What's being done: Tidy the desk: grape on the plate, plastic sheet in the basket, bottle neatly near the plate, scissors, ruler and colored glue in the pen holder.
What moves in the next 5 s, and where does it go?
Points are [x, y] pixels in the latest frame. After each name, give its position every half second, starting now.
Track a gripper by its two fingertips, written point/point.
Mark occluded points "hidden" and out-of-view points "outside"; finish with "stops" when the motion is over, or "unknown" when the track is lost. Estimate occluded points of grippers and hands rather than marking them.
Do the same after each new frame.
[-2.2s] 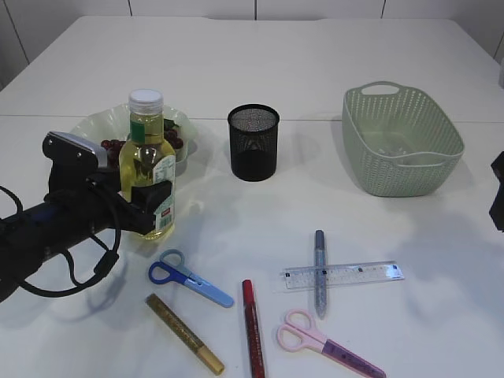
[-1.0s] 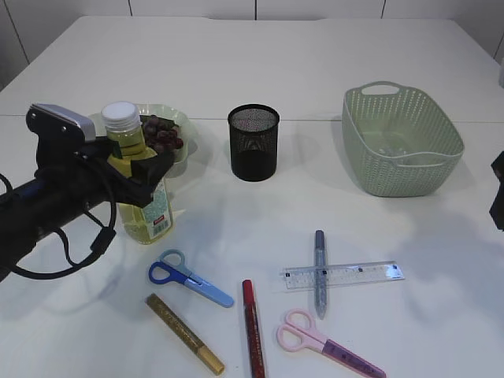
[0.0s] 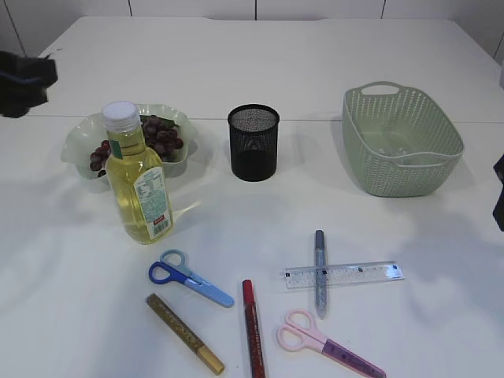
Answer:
robot's left gripper: [26, 72]/[53, 73] outside/[23, 180] outside outside outside outside/[3, 274] outside/[2, 278] outside stops
robot's right gripper: outside [493, 226]/outside [439, 232]/[482, 222] [354, 203]/[381, 173] [298, 200]/[313, 166] [223, 184]/[245, 152] [176, 212]/[207, 185] [174, 253]/[202, 227] [175, 276]/[201, 249] [178, 287]/[203, 260] [180, 290]/[204, 263]

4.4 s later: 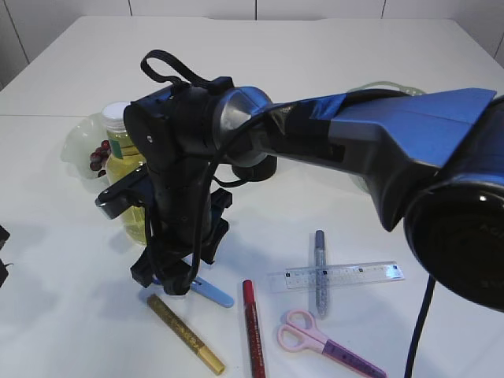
blue scissors: [188, 278] [188, 278] [188, 278] [188, 278] [188, 279] [188, 281] [187, 280] [184, 271] [213, 224] [243, 175] [250, 138]
robot's right gripper: [178, 287]/[203, 260] [179, 290]/[204, 263] [180, 292]/[205, 265] [183, 301]/[207, 273] [188, 298]/[204, 278] [191, 294]/[201, 282] [189, 292]/[199, 280] [185, 280]/[195, 269] [188, 260]/[198, 249] [233, 182]/[244, 175] [268, 121]/[279, 117]

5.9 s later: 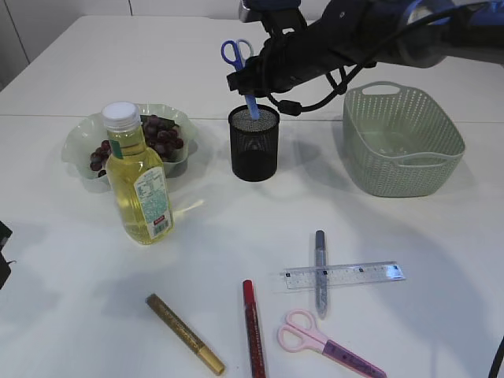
blue scissors: [245, 76] [247, 109] [249, 134] stops
robot's right gripper: [244, 86]/[254, 83] [243, 97]/[256, 93] [236, 97]/[256, 92] [318, 56]/[346, 50] [388, 53]/[423, 46] [415, 70]/[451, 62] [419, 205]/[451, 191] [416, 203]/[447, 187] [413, 200]/[444, 184] [408, 196]/[439, 180] [384, 215]/[413, 200]

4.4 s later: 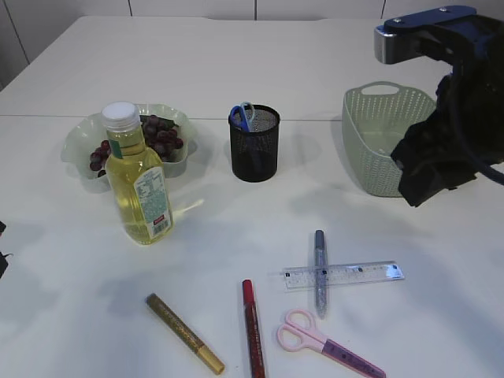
robot's left gripper: outside outside outside/[5, 264] outside/[8, 259] stops
robot's right gripper: [409, 197]/[440, 181] [388, 211]/[418, 197] [323, 260]/[345, 239] [314, 304]/[329, 277] [327, 326]/[340, 298] [319, 339]/[332, 311] [317, 351]/[331, 324] [316, 361]/[330, 333] [314, 359]/[327, 331] [315, 356]/[327, 332] [318, 351]/[326, 335]

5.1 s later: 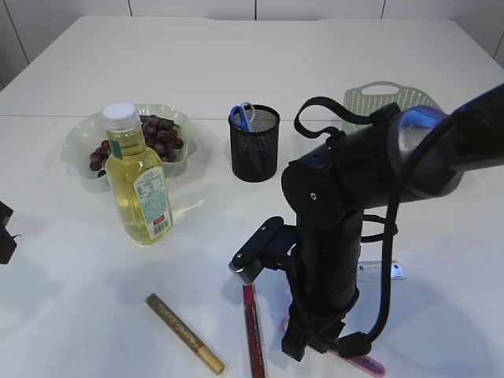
pink scissors: [328, 342] [330, 343] [332, 344] [329, 341] [307, 287] [273, 166] [259, 80] [252, 70] [251, 88] [252, 127] [252, 137]
robot's left gripper: outside/[9, 255] outside/[9, 255] outside/[9, 255] outside/[9, 255] outside/[9, 255] outside/[2, 268] outside/[13, 279] stops
robot's right gripper: [318, 351]/[326, 335] [320, 353]/[328, 337] [323, 362]/[331, 346] [322, 351]/[330, 336] [305, 307]/[316, 297] [257, 152]/[268, 151] [251, 71]/[261, 72] [249, 58]/[258, 56] [247, 75]/[255, 71] [246, 92]/[258, 86] [248, 70]/[264, 65]

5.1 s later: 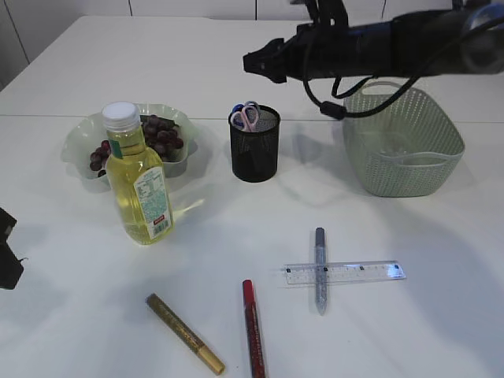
robot's left gripper: outside/[15, 280] outside/[15, 280] outside/[15, 280] outside/[11, 285] outside/[5, 286] outside/[5, 286] outside/[5, 286] outside/[5, 286] outside/[5, 286] outside/[1, 286] outside
robot's right gripper: [250, 61]/[266, 57] [297, 43]/[318, 44] [325, 97]/[351, 93] [333, 115]/[359, 110] [331, 216]/[350, 198] [314, 241]/[313, 213] [302, 267]/[298, 235] [301, 285]/[296, 249] [301, 291]/[296, 253] stops

